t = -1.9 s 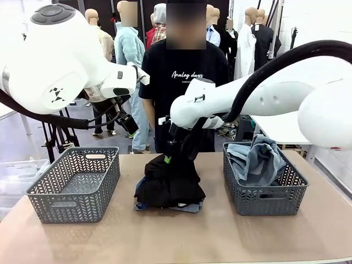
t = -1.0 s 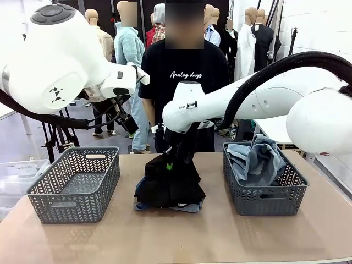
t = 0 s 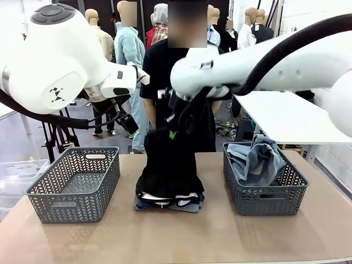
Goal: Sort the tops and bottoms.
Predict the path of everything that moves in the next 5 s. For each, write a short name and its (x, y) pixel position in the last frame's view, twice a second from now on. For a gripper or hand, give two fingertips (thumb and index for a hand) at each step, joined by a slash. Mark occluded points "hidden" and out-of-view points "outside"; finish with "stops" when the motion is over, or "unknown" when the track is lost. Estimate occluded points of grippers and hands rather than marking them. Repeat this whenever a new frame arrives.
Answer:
black garment: (169, 164) (172, 133) (173, 127) (180, 129) (183, 130) (183, 130) (183, 130) (183, 130) (183, 130) (188, 125) (210, 98)
hand on the right: outside outside outside outside outside outside (251, 125)/(254, 133) (266, 92)/(269, 103) (263, 99)/(267, 114) (262, 96)/(267, 110) (260, 95)/(264, 109)
robot's right gripper: (173, 139)/(172, 139) (173, 101)/(171, 101) (179, 96)/(176, 97) (186, 99)/(184, 99) (184, 99)/(182, 100) (184, 99)/(182, 100) (184, 99)/(182, 100) (184, 99)/(182, 100) (184, 99)/(182, 100) (185, 97)/(183, 98) (215, 57)/(213, 58)

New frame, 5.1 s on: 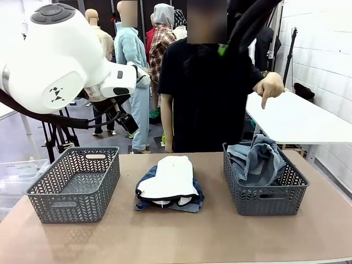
black garment: (215, 92) (252, 114) (247, 109) (254, 127) (263, 150) (265, 155) (263, 157) (260, 166) stops
hand on the left: (172, 153)/(169, 158) (172, 153)/(169, 158) (173, 146)/(171, 150) outside outside outside outside outside outside outside outside
robot's right gripper: (226, 54)/(224, 54) (253, 76)/(251, 76) (248, 66)/(245, 66) (266, 79)/(264, 79) (270, 123)/(268, 123) (272, 130)/(270, 130) (268, 135)/(266, 135) (258, 156)/(256, 156) (257, 165)/(253, 164) (264, 151)/(248, 150) (270, 147)/(246, 145)

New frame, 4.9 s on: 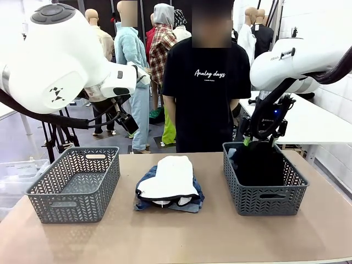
robot's left gripper: (133, 133)/(115, 117) (133, 133)/(115, 117) (133, 133)/(115, 117) (133, 133)/(115, 117) (133, 133)/(115, 117) (132, 133)/(115, 117) (133, 133)/(115, 117) (133, 133)/(115, 117) (133, 133)/(115, 117) (151, 146)/(135, 131) (166, 160)/(149, 149)
robot's right gripper: (270, 147)/(246, 145) (269, 146)/(246, 145) (269, 146)/(246, 145) (266, 151)/(244, 151) (272, 125)/(253, 133) (288, 114)/(272, 120) (287, 117)/(273, 123) stops

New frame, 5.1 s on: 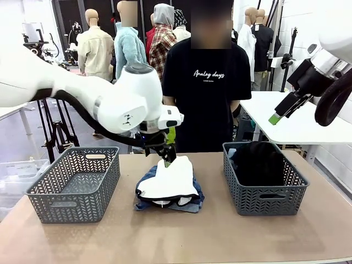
white garment with black trim: (168, 183) (168, 183) (168, 183) (168, 183) (168, 183) (168, 183) (168, 182) (166, 174) (164, 164) (161, 150) (156, 132)
robot's left gripper: (167, 164)/(149, 153) (172, 171)/(154, 160) (172, 169)/(152, 162) (177, 173)/(157, 170) (180, 176)/(160, 174) (178, 178)/(165, 176) (173, 179)/(169, 178) (171, 157)/(169, 157) (161, 136)/(160, 136) (161, 117)/(160, 117) (157, 96)/(155, 95)

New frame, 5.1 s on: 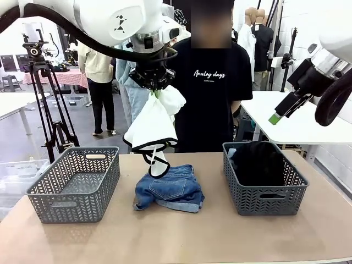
white garment with black trim: (155, 129) (154, 129) (154, 129) (154, 129) (154, 129) (154, 129) (154, 129) (154, 129) (162, 126) (182, 116) (202, 107)
hand on the right: outside outside outside (272, 96)/(278, 102) (257, 100)/(262, 113) (255, 104)/(261, 118) (254, 103)/(259, 117) (253, 102)/(259, 117) (250, 108)/(256, 120) (243, 121)/(248, 130) (237, 134)/(240, 139)
robot's left gripper: (157, 96)/(155, 96) (157, 97)/(155, 97) (157, 97)/(155, 97) (157, 97)/(155, 97) (157, 97)/(155, 97) (157, 97)/(155, 97) (157, 97)/(155, 97) (157, 97)/(155, 96) (165, 94)/(164, 94) (208, 71)/(206, 71) (207, 74)/(206, 74)
robot's right gripper: (285, 116)/(272, 122) (285, 116)/(272, 122) (285, 116)/(272, 122) (285, 116)/(272, 122) (285, 116)/(272, 122) (285, 116)/(272, 122) (288, 114)/(274, 120) (334, 94)/(319, 100) (338, 97)/(323, 103) stops

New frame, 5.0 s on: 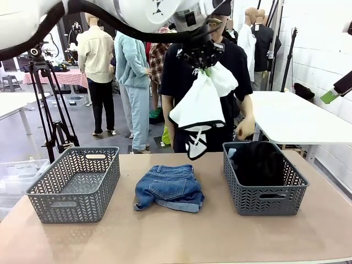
white garment with black trim: (202, 107) (238, 129) (256, 135) (256, 138) (255, 148) (254, 158) (254, 160) (255, 167) (256, 170) (257, 168) (257, 166)
robot's left gripper: (207, 74)/(206, 74) (246, 104)/(245, 104) (263, 105)/(261, 106) (271, 102)/(269, 102) (274, 105)/(273, 105) (257, 139)/(256, 139) (258, 142)/(256, 142) (263, 169)/(261, 168) (261, 168)/(260, 168) (267, 155)/(257, 154) (276, 145)/(253, 144)

